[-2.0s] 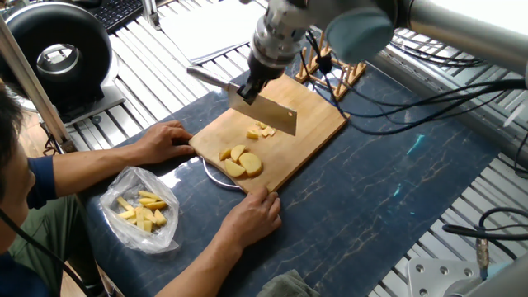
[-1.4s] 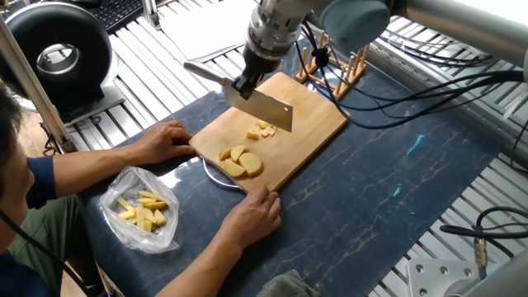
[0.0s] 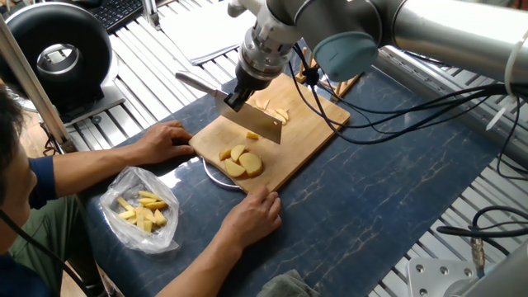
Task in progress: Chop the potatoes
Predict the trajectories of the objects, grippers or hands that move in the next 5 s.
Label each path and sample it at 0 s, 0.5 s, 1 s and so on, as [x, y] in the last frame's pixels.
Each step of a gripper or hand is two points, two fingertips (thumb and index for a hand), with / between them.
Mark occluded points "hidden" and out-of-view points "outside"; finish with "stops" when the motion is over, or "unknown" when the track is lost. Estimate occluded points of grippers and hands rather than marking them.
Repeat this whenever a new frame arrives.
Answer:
steel cleaver: [238, 110] [238, 110] [238, 110] [238, 111] [237, 113] [238, 112] [244, 97] [250, 82] [251, 79] stops
small potato chunk: [252, 134] [252, 134] [252, 134] [252, 134] [252, 135] [252, 132] [261, 117] [269, 101] [278, 116] [292, 150] [294, 148]
hand on the left: [194, 150]/[193, 138] [194, 150]/[193, 138] [194, 150]/[193, 138] [194, 150]/[193, 138] [194, 150]/[193, 138] [193, 150]/[193, 138] [188, 149]/[192, 137] [184, 148]/[191, 136] [237, 129]/[251, 112] [264, 137]/[274, 116] [279, 136]/[286, 118]
gripper: [235, 108]/[236, 108] [235, 109]/[236, 109] [235, 109]/[236, 109] [235, 110]/[236, 109] [235, 113]/[235, 112] [237, 113]/[237, 113] [244, 93]/[244, 92] [247, 80]/[247, 79] [247, 78]/[247, 77] stops

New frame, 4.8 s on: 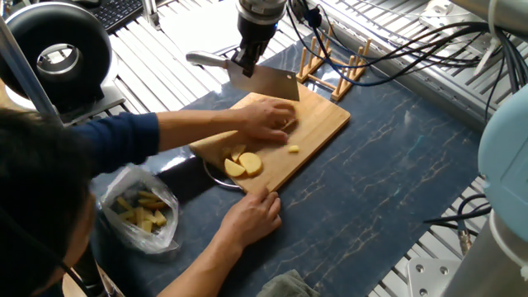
steel cleaver: [250, 77] [254, 75] [261, 73] [265, 71] [267, 70] [269, 72] [271, 74] [275, 77] [284, 77] [289, 78] [295, 81]
small potato chunk: [294, 148] [294, 148] [294, 148] [294, 148] [294, 148] [294, 148] [294, 148] hidden [285, 113] stops
half-round potato slice: [238, 153] [238, 153] [238, 153] [238, 153] [238, 153] [238, 153] [238, 153] [238, 153] [238, 153] [238, 151] [252, 135]
chopped potato pieces: hidden hidden [280, 116] [282, 111] [285, 107] stops
hand on the left: [287, 138]/[295, 116] [273, 132]/[279, 118] [282, 123]/[286, 107] [272, 123]/[273, 112] [266, 116]/[271, 104] [270, 141]/[276, 132] [286, 146]/[292, 138] [276, 138]/[284, 128] [238, 149]/[253, 143] [234, 154]/[246, 147] [251, 139]/[257, 130]
gripper: [246, 75]/[247, 75] [252, 73]/[252, 73] [257, 72]/[257, 72] [260, 71]/[260, 71] [263, 70]/[263, 70] [265, 71]/[265, 71] [267, 74]/[267, 74] [272, 78]/[272, 78] [280, 76]/[280, 76] [284, 79]/[284, 78] [290, 82]/[290, 82]

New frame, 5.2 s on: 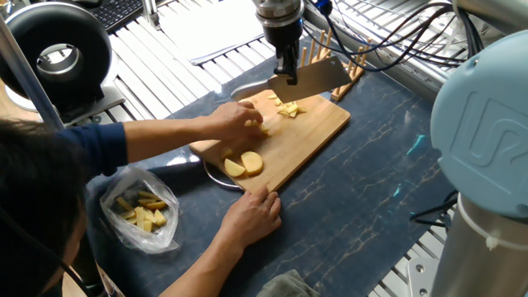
steel cleaver: [298, 83] [301, 84] [304, 86] [306, 89] [307, 91] [310, 93] [310, 94] [311, 95] [311, 94] [288, 83] [262, 73]
hand on the left: [258, 131]/[262, 120] [235, 131]/[235, 122] [213, 138]/[215, 128] [202, 144]/[205, 131] [202, 144]/[206, 130] [202, 144]/[206, 130] [202, 144]/[206, 130] [202, 144]/[206, 130] [202, 144]/[206, 130] [201, 149]/[207, 130] [196, 151]/[204, 132]
gripper: [292, 83]/[292, 83] [297, 86]/[297, 85] [301, 89]/[301, 89] [305, 91]/[305, 90] [312, 92]/[312, 92] [316, 93]/[316, 93] [316, 94]/[316, 94] [317, 96]/[317, 95] [316, 96]/[316, 95] [287, 82]/[287, 82] [260, 71]/[260, 70]

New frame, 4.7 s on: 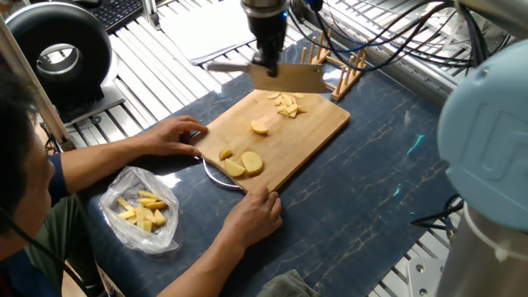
steel cleaver: [274, 77] [254, 71] [240, 69] [233, 71] [228, 74] stops
half-round potato slice: [259, 127] [259, 127] [259, 127] [258, 128] [257, 129] [251, 129] [245, 128] stops
hand on the left: [200, 153]/[207, 130] [193, 151]/[202, 133] [254, 134]/[258, 114] [252, 130]/[255, 117] [250, 130]/[256, 121] [248, 129]/[254, 120] [244, 126]/[248, 116] [211, 114]/[217, 99] [180, 47]/[189, 58] [180, 28]/[188, 48] [182, 23]/[188, 43]
gripper: [274, 76]/[274, 75] [250, 69]/[251, 69] [237, 68]/[237, 68] [228, 69]/[229, 69] [224, 72]/[225, 72] [225, 72]/[225, 71] [228, 72]/[228, 71] stops

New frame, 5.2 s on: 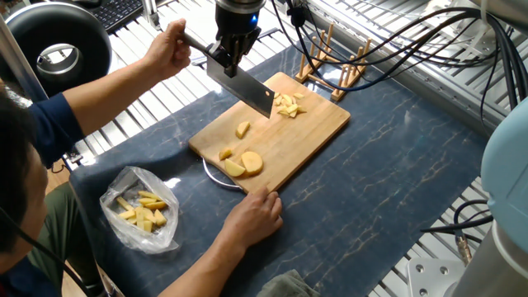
steel cleaver: [230, 77] [231, 77] [233, 77] [233, 77] [232, 77] [231, 78] [231, 78] [232, 75] [235, 70] [237, 66] [237, 67]
hand on the left: [182, 21]/[188, 42] [198, 49]/[217, 68] [213, 76]/[245, 95] [223, 92]/[244, 106] [221, 89]/[245, 104] [215, 82]/[247, 99] [224, 90]/[243, 99] [225, 89]/[243, 96] [223, 82]/[246, 90] [220, 74]/[250, 85] [233, 89]/[251, 91]
gripper: [229, 75]/[229, 75] [230, 75]/[230, 75] [232, 76]/[232, 76] [232, 76]/[232, 76] [231, 77]/[232, 76] [231, 77]/[232, 77] [231, 77]/[231, 77] [231, 76]/[231, 76] [232, 71]/[233, 71] [237, 67]/[237, 67] [238, 67]/[239, 66]

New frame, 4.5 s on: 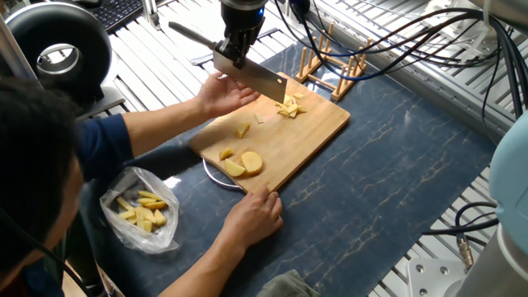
steel cleaver: [237, 66] [237, 67] [237, 67] [237, 67] [237, 67] [238, 68] [239, 68] [239, 69] [239, 72] [241, 77] [241, 87]
hand on the left: [220, 74]/[250, 85] [233, 89]/[251, 91] [245, 103]/[251, 96] [256, 113]/[256, 102] [266, 119]/[269, 111] [253, 132]/[257, 123] [235, 130]/[241, 116] [217, 133]/[223, 114] [201, 151]/[207, 127] stops
gripper: [238, 67]/[238, 66] [238, 67]/[239, 67] [239, 68]/[239, 67] [238, 68]/[239, 68] [238, 68]/[238, 68] [239, 69]/[239, 69] [239, 69]/[239, 69] [240, 69]/[240, 69] [239, 72]/[239, 72] [242, 78]/[242, 77] [241, 88]/[241, 87]

